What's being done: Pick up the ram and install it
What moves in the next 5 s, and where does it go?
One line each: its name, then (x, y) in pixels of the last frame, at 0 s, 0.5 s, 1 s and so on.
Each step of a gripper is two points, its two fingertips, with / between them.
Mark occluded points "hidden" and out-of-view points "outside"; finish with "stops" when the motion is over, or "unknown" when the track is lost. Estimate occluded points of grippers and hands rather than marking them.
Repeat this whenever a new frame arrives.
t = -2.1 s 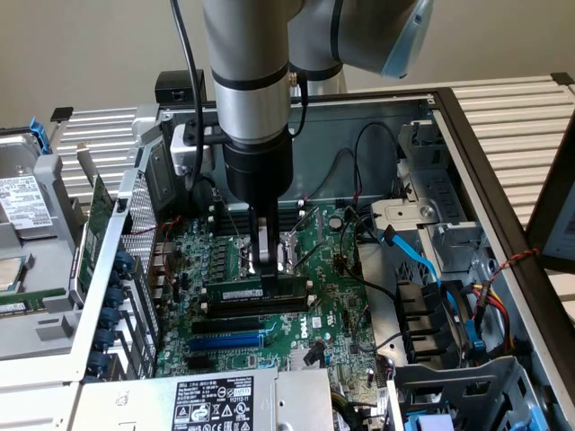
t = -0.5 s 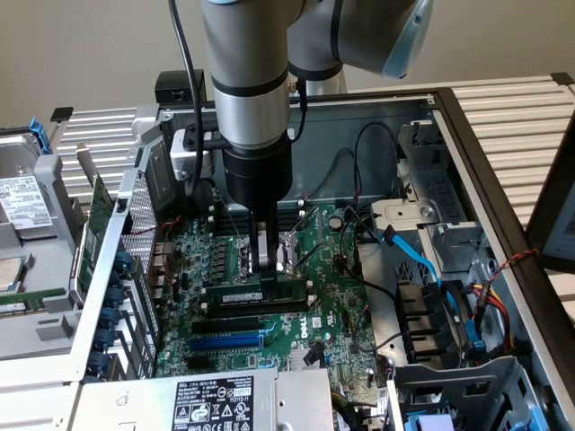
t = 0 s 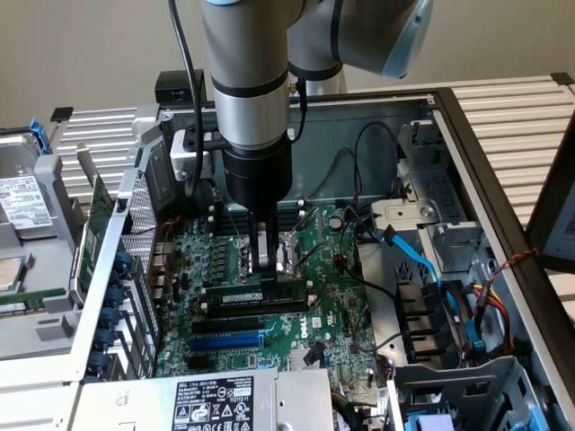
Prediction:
black robot gripper: (270, 299)/(270, 295) (270, 299)/(270, 296) (270, 300)/(270, 296) (270, 302)/(269, 295) (269, 304)/(268, 293) (268, 300)/(267, 290) (267, 297)/(266, 287) (266, 289)/(265, 284) (265, 285)/(265, 281) stops

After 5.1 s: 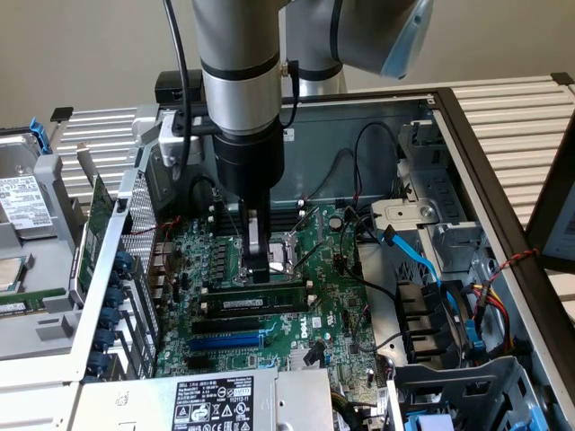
black robot gripper: (261, 282)/(261, 278) (260, 284)/(259, 280) (258, 285)/(257, 282) (257, 287)/(256, 283) (255, 288)/(254, 285) (254, 290)/(253, 286) stops

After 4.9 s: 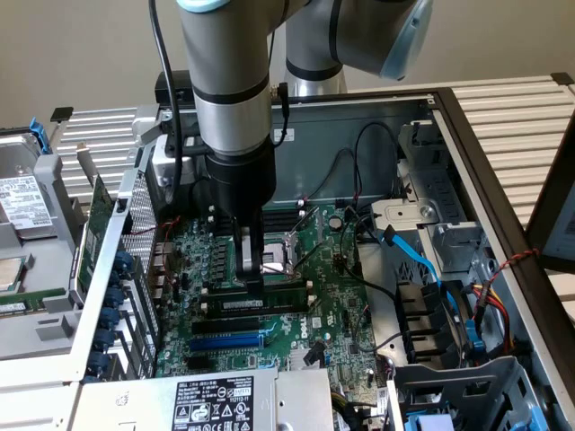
black robot gripper: (255, 294)/(254, 290) (255, 294)/(254, 290) (255, 294)/(254, 290) (255, 295)/(254, 291) (255, 295)/(254, 292) (255, 288)/(254, 284) (254, 280)/(253, 277) stops

